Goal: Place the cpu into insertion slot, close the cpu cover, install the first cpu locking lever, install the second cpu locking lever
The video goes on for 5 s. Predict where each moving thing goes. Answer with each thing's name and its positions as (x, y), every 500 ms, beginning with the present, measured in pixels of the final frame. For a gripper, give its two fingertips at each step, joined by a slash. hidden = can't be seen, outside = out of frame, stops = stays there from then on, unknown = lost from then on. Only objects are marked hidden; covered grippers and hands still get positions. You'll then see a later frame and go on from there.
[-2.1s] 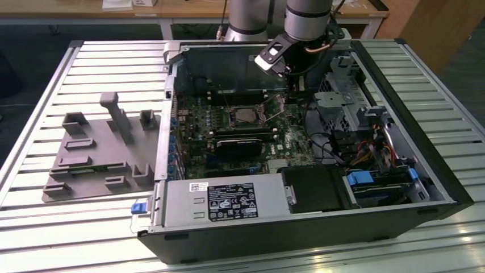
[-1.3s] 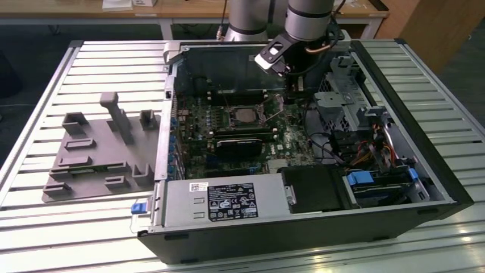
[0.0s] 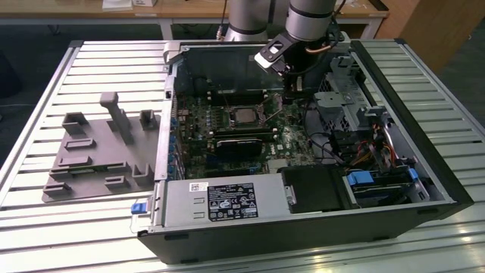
metal CPU cover frame: (271, 108) (271, 108) (270, 108) (270, 108) (268, 107) (266, 107) (264, 107) (262, 107) (261, 107) stops
gripper: (284, 107)/(284, 107) (283, 107)/(283, 107) (283, 107)/(283, 107) (281, 107)/(281, 107) (278, 107)/(278, 107) (275, 107)/(275, 107) (271, 107)/(271, 107) (268, 107)/(268, 107) (266, 107)/(266, 107) stops

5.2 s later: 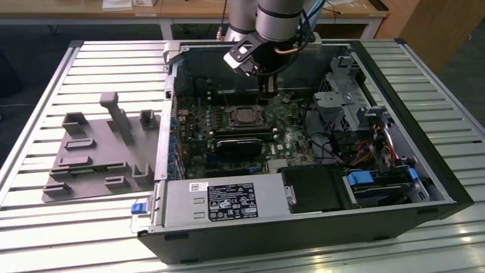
metal CPU cover frame: (257, 108) (255, 108) (254, 109) (252, 110) (251, 111) (249, 112) stops
gripper: (262, 107)/(262, 107) (260, 108)/(260, 108) (258, 108)/(258, 108) (255, 108)/(255, 108) (253, 110)/(253, 110) (250, 111)/(250, 111) stops

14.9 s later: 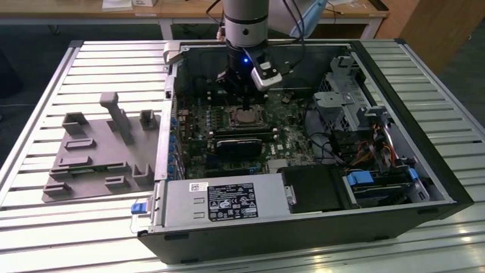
gripper: (246, 111)/(246, 111) (246, 109)/(246, 109) (246, 109)/(246, 109) (246, 109)/(246, 109) (246, 109)/(246, 109) (242, 109)/(242, 109) (236, 109)/(236, 109) (230, 109)/(230, 109) (226, 110)/(226, 110) (222, 110)/(222, 110) (219, 109)/(219, 109)

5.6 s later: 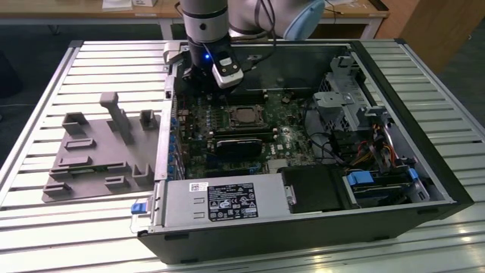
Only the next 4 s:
gripper: (219, 108)/(219, 108) (219, 106)/(219, 106) (219, 103)/(219, 103) (217, 96)/(217, 96) (217, 94)/(217, 94) (217, 91)/(217, 91) (221, 91)/(221, 91) (225, 91)/(225, 91) (228, 91)/(228, 91)

